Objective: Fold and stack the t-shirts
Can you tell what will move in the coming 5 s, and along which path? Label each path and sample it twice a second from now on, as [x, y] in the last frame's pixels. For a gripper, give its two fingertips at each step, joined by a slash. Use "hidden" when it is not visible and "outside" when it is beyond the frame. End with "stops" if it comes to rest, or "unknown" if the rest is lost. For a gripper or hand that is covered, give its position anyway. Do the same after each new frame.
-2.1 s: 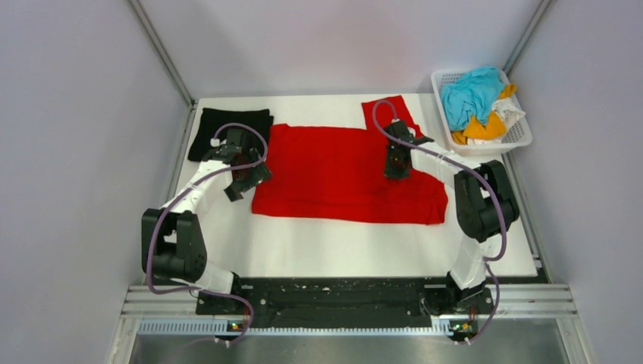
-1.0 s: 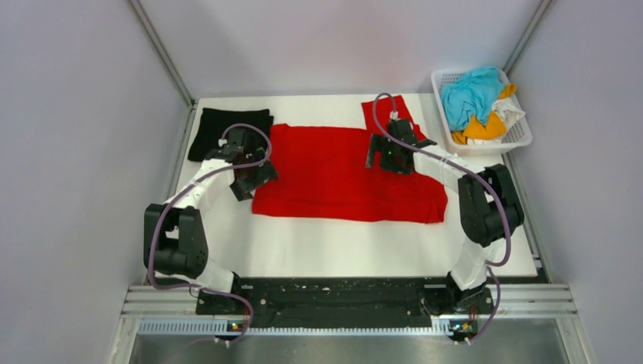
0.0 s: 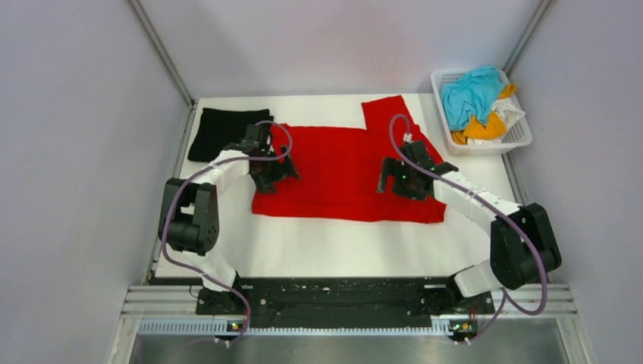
red t-shirt: [353, 171] [354, 176] [359, 200] [355, 210] stops
robot's left gripper: [277, 191]/[299, 178] [274, 207]/[296, 194] [277, 239]/[300, 224] [271, 255]/[291, 236] [261, 213]/[285, 196] [244, 175]/[264, 162] [254, 175]/[266, 167] [253, 174]/[263, 168] [258, 169]/[258, 169] stops
robot's right gripper: [379, 190]/[406, 195] [394, 207]/[421, 217] [404, 234]/[430, 248] [408, 242]/[434, 258] [407, 203]/[433, 217] [394, 160]/[420, 170] [394, 159]/[422, 168] [390, 155]/[417, 163] [384, 139]/[410, 143] [372, 120]/[394, 120] [377, 128]/[381, 128]

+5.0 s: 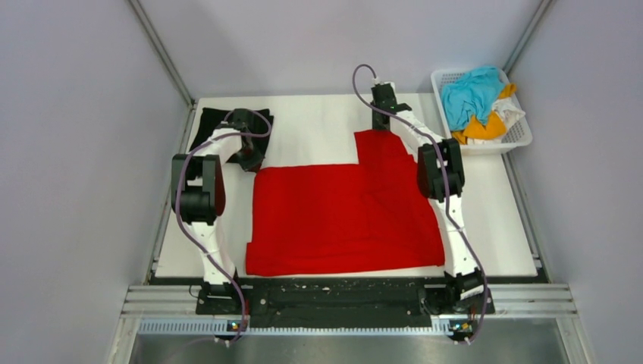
red t-shirt: [354, 213] [354, 214] [351, 221] [350, 228] [350, 232] [350, 232] [350, 232] [350, 232] [350, 231] [348, 211] [351, 188]
robot's left gripper: [257, 171]/[257, 171] [257, 168]/[257, 168] [259, 185]/[259, 185] [252, 199]/[252, 199] [249, 217]/[249, 217] [228, 223]/[252, 206] [268, 211]/[290, 197] [257, 219]/[281, 206] [255, 219]/[280, 207] [255, 228]/[279, 215] [303, 247]/[328, 236]
robot's right gripper: [377, 128]/[381, 128] [385, 136]/[386, 136] [393, 152]/[393, 152] [401, 187]/[402, 187] [404, 221]/[406, 221] [395, 245]/[421, 245] [367, 229]/[397, 226] [388, 267]/[417, 270] [388, 229]/[415, 241] [388, 182]/[413, 194] [363, 125]/[385, 130]

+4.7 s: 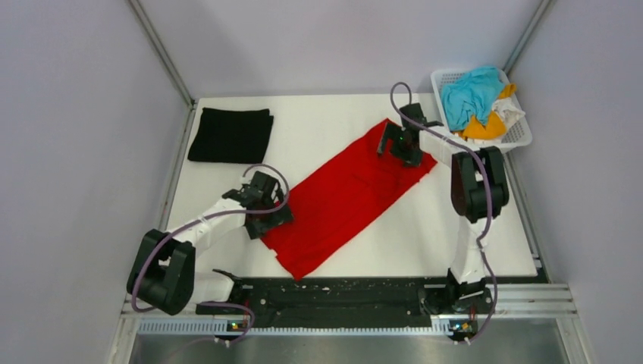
red t-shirt: [347, 198] [355, 181] [355, 182] [356, 182] [356, 182] [356, 182] [356, 183] [356, 187] [356, 182] [355, 175] [355, 169]
robot's left gripper: [267, 235]/[292, 223] [323, 253]/[348, 242] [331, 254]/[360, 247] [298, 246]/[325, 237] [307, 257]/[324, 251] [320, 256]/[324, 254] [323, 255]/[323, 255] [318, 275]/[318, 275] [329, 226]/[329, 226] [323, 176]/[323, 176] [321, 161]/[321, 161]
robot's right gripper: [379, 157]/[403, 166] [352, 119]/[374, 121] [342, 123]/[363, 118] [372, 132]/[401, 132] [386, 236]/[408, 242] [392, 253]/[403, 257] [391, 253]/[393, 254] [397, 276]/[398, 276] [385, 234]/[385, 234] [383, 178]/[383, 179] [386, 166]/[387, 166]

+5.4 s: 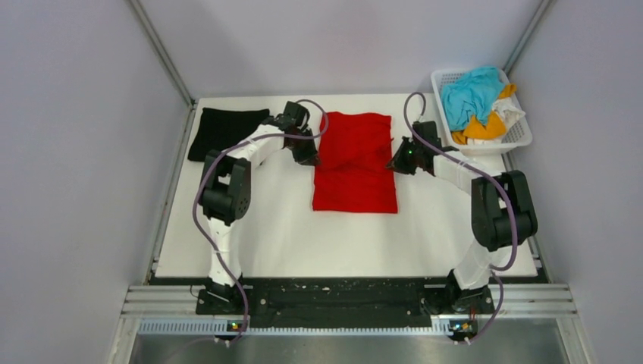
red t-shirt: [355, 164] [355, 164] [355, 164] [355, 164] [355, 164] [355, 165] [356, 166] [354, 184] [355, 183] [357, 177] [356, 170]
robot's left gripper: [318, 165]/[320, 164] [300, 161]/[323, 152] [298, 208]/[320, 198] [310, 214]/[320, 208] [320, 209]/[320, 209] [321, 211]/[321, 211] [320, 213]/[320, 213] [312, 231]/[312, 231] [310, 225]/[310, 225] [319, 152]/[319, 152] [311, 138]/[311, 138]
robot's right gripper: [387, 167]/[388, 167] [383, 152]/[406, 164] [387, 198]/[409, 211] [388, 203]/[402, 213] [386, 202]/[395, 208] [387, 207]/[395, 212] [390, 212]/[396, 215] [397, 233]/[397, 233] [398, 225]/[399, 225] [402, 168]/[402, 169] [397, 142]/[397, 142]

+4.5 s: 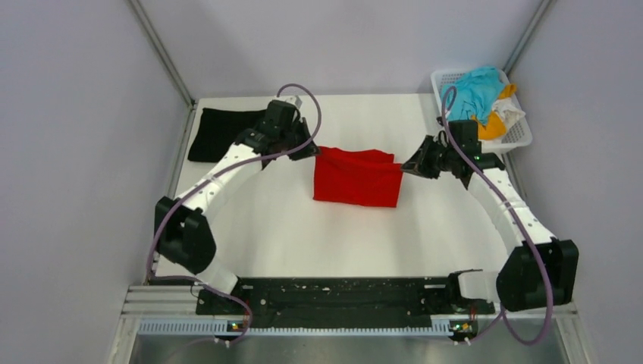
red t-shirt: [357, 177] [356, 170] [355, 165] [355, 166] [355, 168] [354, 170] [354, 170] [354, 170] [349, 167] [303, 152] [267, 137]
robot's left gripper: [319, 152]/[319, 152] [311, 138]/[311, 138] [314, 137]/[321, 134] [308, 142]/[328, 133] [324, 186]/[343, 177] [313, 184]/[334, 176] [303, 162]/[325, 156] [316, 172]/[330, 169] [317, 164]/[317, 164] [266, 130]/[266, 130] [238, 111]/[238, 111]
robot's right gripper: [402, 168]/[402, 168] [397, 142]/[397, 142] [392, 140]/[400, 144] [384, 134]/[403, 146] [364, 172]/[380, 185] [376, 167]/[395, 179] [401, 155]/[424, 166] [407, 170]/[431, 182] [412, 174]/[438, 185] stops

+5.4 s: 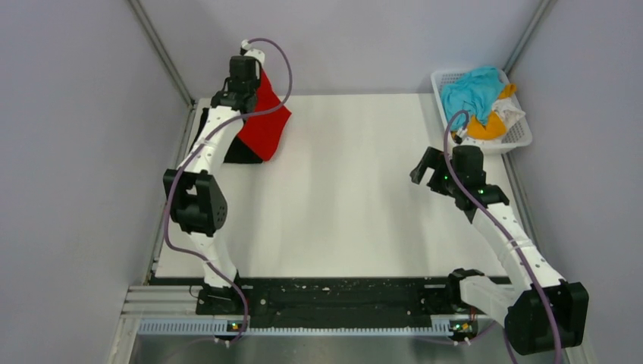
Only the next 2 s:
red t-shirt: [259, 120] [246, 121] [241, 124] [236, 127] [232, 130]
robot's left gripper: [237, 95]/[237, 95] [214, 100]/[214, 100] [176, 120]/[203, 117] [200, 110]/[224, 97] [261, 187]/[283, 175]
robot's right gripper: [413, 173]/[440, 183] [415, 170]/[443, 180] [416, 166]/[444, 176] [421, 165]/[449, 176] [424, 189]/[450, 202]

